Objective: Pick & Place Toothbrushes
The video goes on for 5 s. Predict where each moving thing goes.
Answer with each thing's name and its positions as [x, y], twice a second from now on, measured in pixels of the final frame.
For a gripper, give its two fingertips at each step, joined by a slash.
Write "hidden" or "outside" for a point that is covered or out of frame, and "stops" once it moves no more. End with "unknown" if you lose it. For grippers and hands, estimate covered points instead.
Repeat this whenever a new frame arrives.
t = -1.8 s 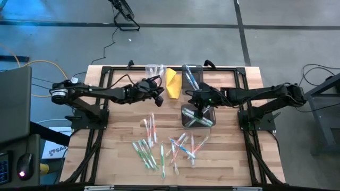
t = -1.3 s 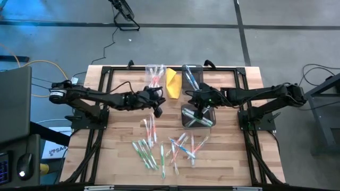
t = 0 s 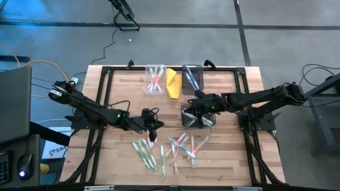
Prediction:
robot's left gripper: [164, 124]/[164, 125] [153, 132]/[153, 133] [147, 131]/[148, 132] [146, 131]/[147, 131] [141, 128]/[142, 129] [141, 128]/[142, 128] [143, 123]/[148, 123] [142, 122]/[148, 122] [142, 122]/[147, 122] [145, 122]/[146, 122] [146, 122]/[146, 122]
robot's right gripper: [184, 112]/[184, 111] [188, 117]/[188, 117] [188, 117]/[188, 117] [188, 110]/[188, 110] [188, 102]/[188, 102] [191, 89]/[191, 89] [190, 84]/[190, 84] [191, 80]/[191, 80] stops

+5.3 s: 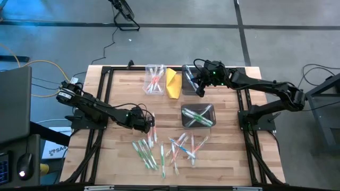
wrapped pink toothbrush: [149, 133] [149, 133] [151, 131] [153, 127] [154, 122] [153, 113] [153, 102] [153, 86] [153, 71] [154, 70] [154, 76]
robot's left gripper: [146, 122]/[146, 122] [146, 122]/[146, 122] [151, 119]/[151, 119] [153, 114]/[153, 114] [156, 110]/[156, 110] [155, 103]/[155, 103] [156, 92]/[156, 92] [160, 77]/[160, 77] [158, 59]/[158, 59] [156, 58]/[156, 58] [157, 63]/[157, 63]

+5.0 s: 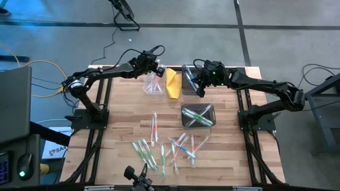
robot's left gripper: [157, 63]/[157, 63] [155, 65]/[157, 66] [153, 65]/[158, 68] [154, 64]/[159, 68] [163, 77]/[165, 80] [168, 100]/[169, 102] [164, 120]/[165, 121] [156, 127]/[158, 128] [149, 128]/[151, 128] [147, 128]/[152, 130] [151, 131]/[156, 133]

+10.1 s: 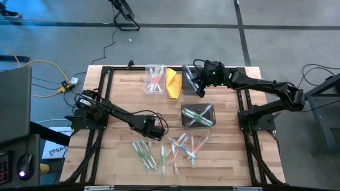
wrapped pink toothbrush: [151, 132] [149, 128] [144, 115] [143, 97] [146, 84] [148, 81] [150, 78] stops
robot's left gripper: [147, 132]/[150, 133] [147, 127]/[148, 127] [145, 108]/[146, 109] [145, 88]/[146, 89] [150, 73]/[151, 73] [152, 71]/[153, 72] [152, 75]/[152, 76] [150, 74]/[153, 76] [151, 72]/[155, 74] [159, 87]/[162, 90] [163, 101]/[166, 104]

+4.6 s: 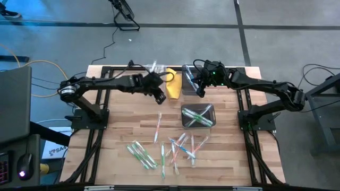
robot's left gripper: [160, 90]/[163, 93] [164, 103]/[166, 107] [164, 113]/[167, 116] [164, 117]/[167, 120] [163, 119]/[167, 121] [163, 121]/[167, 123] [163, 122]/[167, 125] [158, 125]/[162, 127] stops

